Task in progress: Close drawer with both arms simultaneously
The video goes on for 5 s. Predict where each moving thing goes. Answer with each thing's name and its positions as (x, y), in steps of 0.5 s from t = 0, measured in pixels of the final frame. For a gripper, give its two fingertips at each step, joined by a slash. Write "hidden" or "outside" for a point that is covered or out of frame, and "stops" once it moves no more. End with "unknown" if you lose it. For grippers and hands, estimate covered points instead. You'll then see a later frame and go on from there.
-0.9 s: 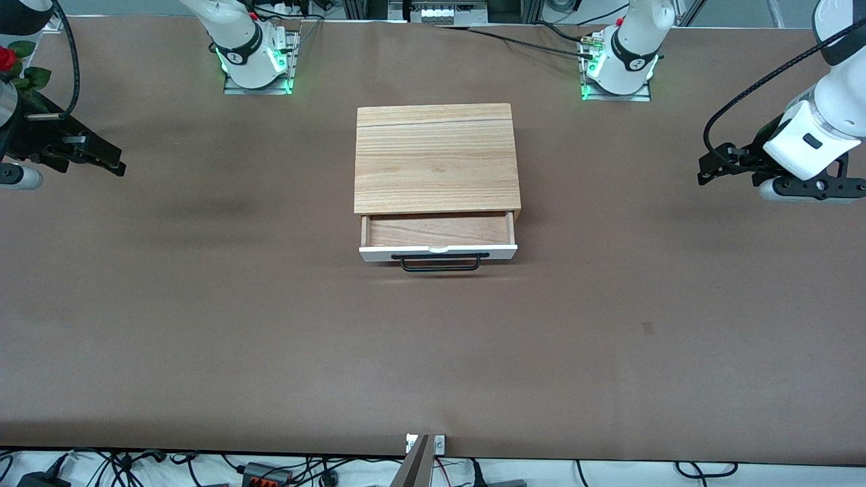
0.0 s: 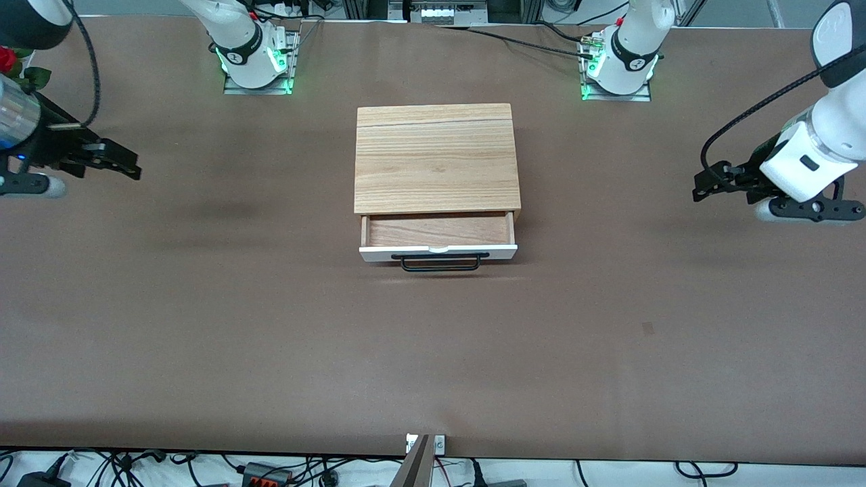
robot's left gripper: (695, 197)/(745, 199) (606, 229)/(652, 238) (544, 260)/(584, 269) (523, 267)/(560, 275) (504, 257)/(541, 267) (504, 247)/(540, 257) (500, 236)/(536, 246) (497, 225)/(532, 236) (500, 221)/(535, 231) (503, 223)/(538, 233) (533, 253)/(570, 262)
robot's right gripper: (87, 174)/(137, 175) (193, 209)/(235, 203) (274, 258)/(310, 252) (335, 278)/(371, 274) (352, 270)/(387, 265) (352, 261)/(387, 257) (350, 246)/(385, 242) (349, 235)/(383, 231) (349, 230)/(383, 227) (349, 230)/(383, 227) (317, 234)/(354, 231)

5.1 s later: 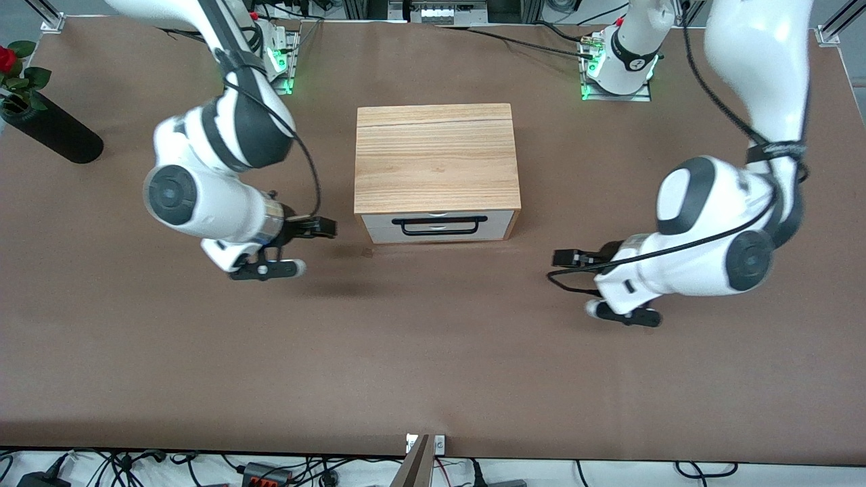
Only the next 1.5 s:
robot's left gripper: (553, 261)/(591, 268) (643, 253)/(689, 257) (723, 222)/(773, 221) (696, 195)/(748, 195)
robot's right gripper: (291, 236)/(331, 233) (167, 232)/(217, 232) (97, 205)/(151, 204) (86, 171)/(137, 173)

